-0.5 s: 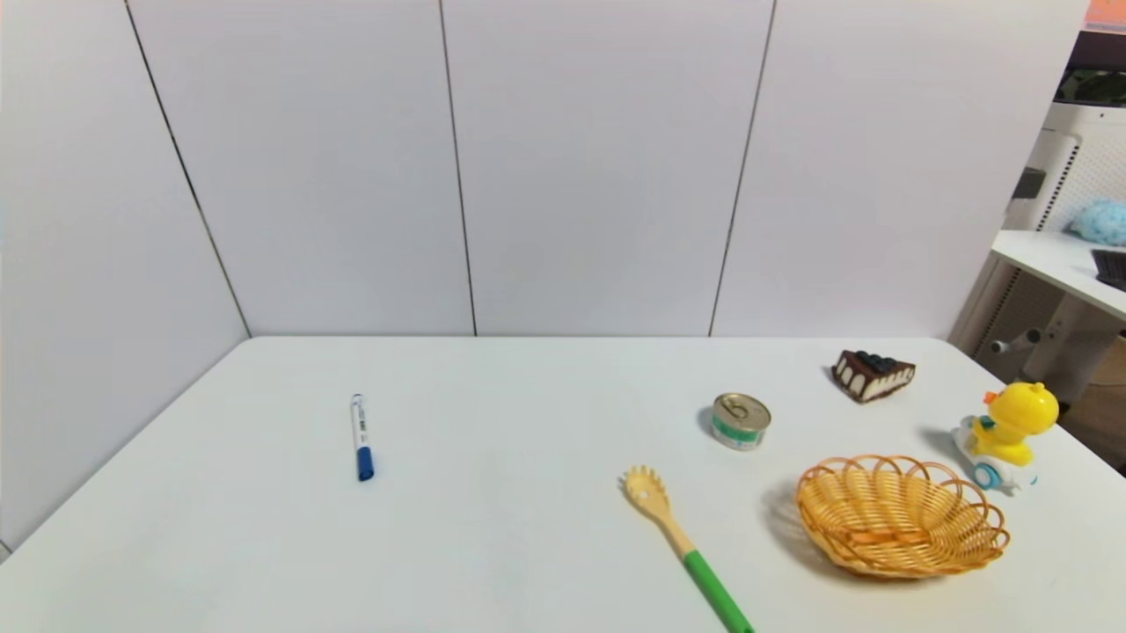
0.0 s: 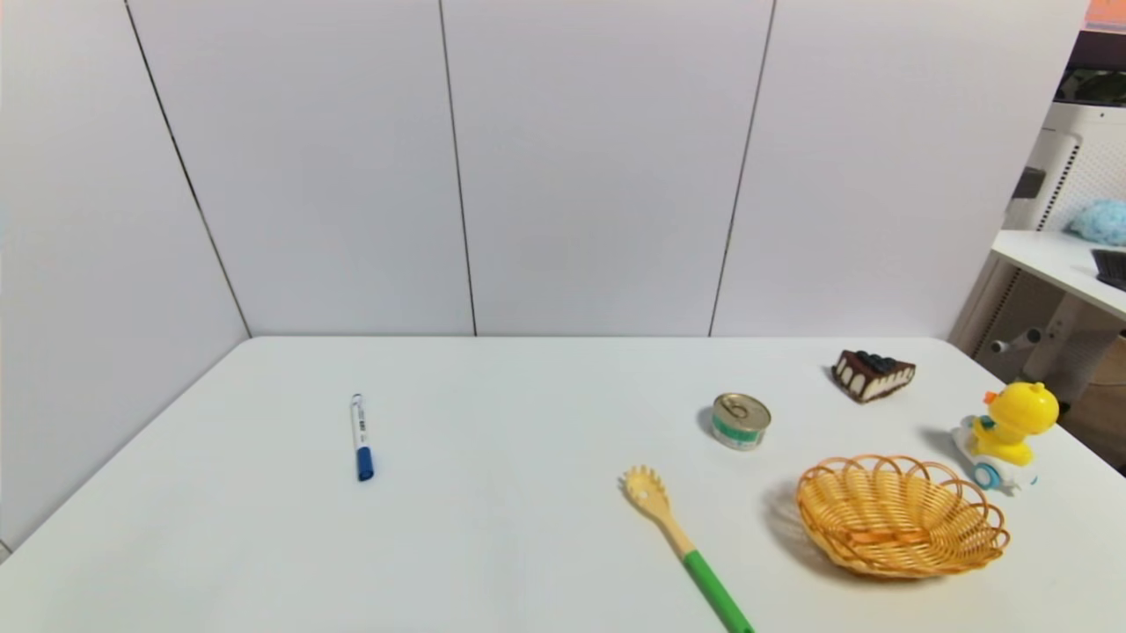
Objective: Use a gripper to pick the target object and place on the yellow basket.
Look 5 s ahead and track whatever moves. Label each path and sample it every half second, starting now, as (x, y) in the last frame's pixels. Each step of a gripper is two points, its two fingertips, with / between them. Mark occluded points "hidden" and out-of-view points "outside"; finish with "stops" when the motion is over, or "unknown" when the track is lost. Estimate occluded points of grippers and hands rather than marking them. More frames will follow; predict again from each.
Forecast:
yellow toy duck on scooter: (1005, 438) (1005, 438) (1005, 438) (1005, 438) (1005, 438) (1005, 438) (1003, 435) (1000, 429) (995, 426) (996, 398) (1001, 363)
black gripper: outside outside outside (1038, 327)/(1079, 335) (983, 369)/(1032, 375) (954, 390)/(1009, 392) (936, 401)/(998, 397) (924, 402)/(989, 394) (935, 401)/(981, 391) (949, 379)/(986, 369) (962, 350)/(994, 340)

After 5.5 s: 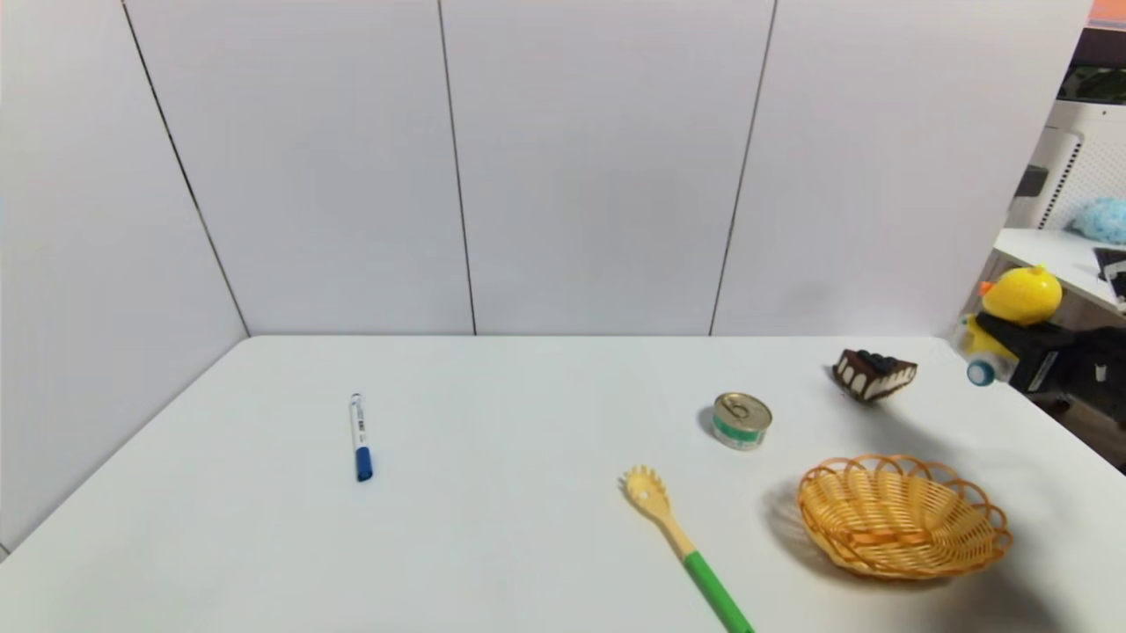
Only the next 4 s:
yellow toy duck on scooter: (1006, 325) (971, 344) (924, 447) (913, 471) (851, 471) stops
yellow wicker basket: (901, 517) (901, 517) (901, 517) (898, 515) (851, 489) stops
black gripper: (976, 318)/(1003, 309) (938, 335)/(964, 322) (891, 436)/(916, 414) (883, 458)/(908, 433) (881, 452)/(908, 415) (1027, 378)/(1060, 328) outside outside outside

